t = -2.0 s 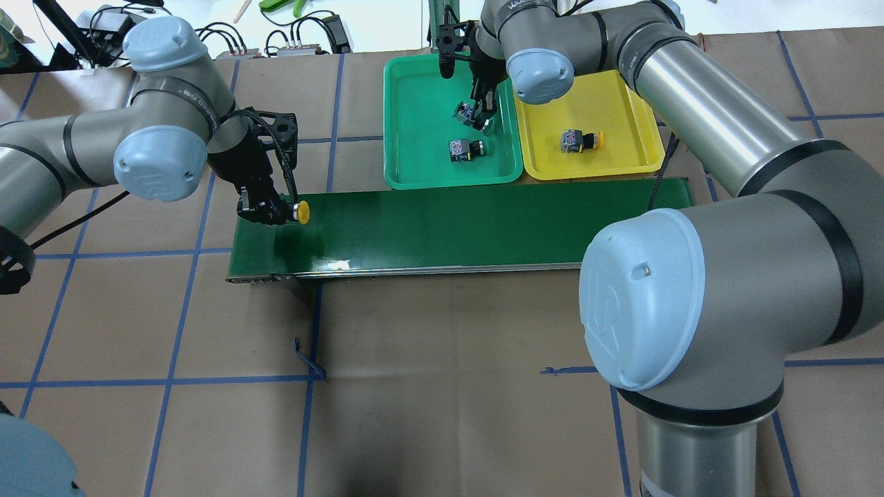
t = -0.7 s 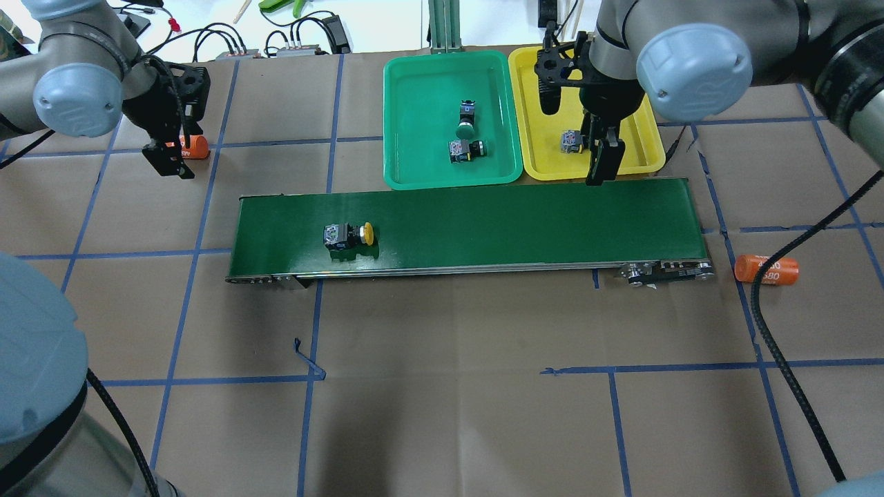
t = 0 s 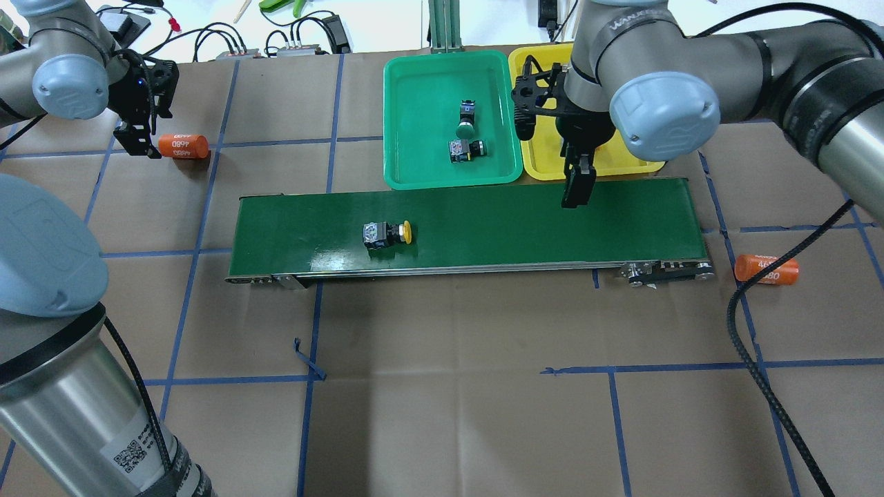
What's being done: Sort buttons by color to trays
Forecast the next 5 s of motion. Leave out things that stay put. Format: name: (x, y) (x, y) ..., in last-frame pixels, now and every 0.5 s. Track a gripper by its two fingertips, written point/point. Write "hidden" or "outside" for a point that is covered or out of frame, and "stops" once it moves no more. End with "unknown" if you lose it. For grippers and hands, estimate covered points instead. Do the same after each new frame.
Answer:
yellow push button: (387, 235) (410, 233) (439, 232) (470, 231) (504, 230) (532, 228) (565, 224) (599, 217) (631, 186) (636, 121) (610, 88)
orange cylinder: (184, 146) (184, 146) (184, 146) (184, 147) (196, 157) (230, 186) (264, 215) (296, 236) (324, 234) (353, 233) (383, 232)
robot's left gripper: (167, 120)/(158, 157) (178, 128)/(169, 164) (186, 136)/(178, 167) (185, 137)/(181, 156) (196, 155)/(189, 176) (236, 177)/(231, 199) (276, 207)/(272, 230) (286, 224)/(282, 252) (274, 193)/(273, 237) (234, 168)/(248, 210) (202, 158)/(254, 180)
robot's right gripper: (568, 203)/(568, 156) (547, 210)/(548, 164) (545, 212)/(547, 166) (526, 219)/(529, 173) (500, 236)/(501, 190) (520, 247)/(517, 201) (552, 237)/(550, 198) (593, 230)/(591, 210) (629, 206)/(626, 186) (638, 125)/(635, 105) (605, 96)/(603, 79)

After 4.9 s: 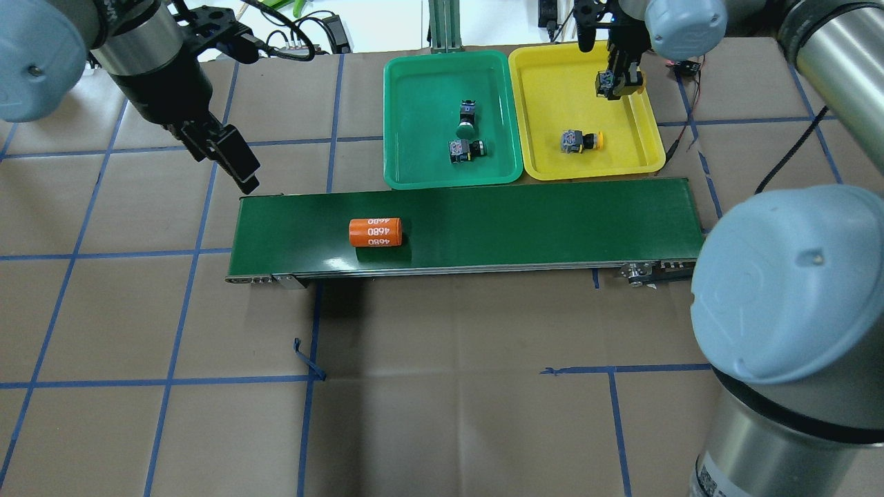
yellow push button: (617, 84) (589, 100) (569, 110) stops
orange cylinder: (376, 232) (403, 231) (433, 229) (465, 228) (494, 226) (522, 225) (545, 225) (582, 223) (601, 223) (634, 221) (674, 220)
robot's left gripper: (209, 160)/(252, 189) (190, 148)/(256, 151) (188, 149)/(256, 142) stops
robot's right gripper: (614, 95)/(612, 77) (580, 109)/(579, 93) (591, 95)/(589, 55) (620, 90)/(636, 50) (598, 111)/(658, 90) (609, 150)/(683, 146) (614, 145)/(689, 143) (619, 146)/(695, 144) (623, 158)/(701, 157) (625, 160)/(704, 161) (632, 160)/(712, 160)

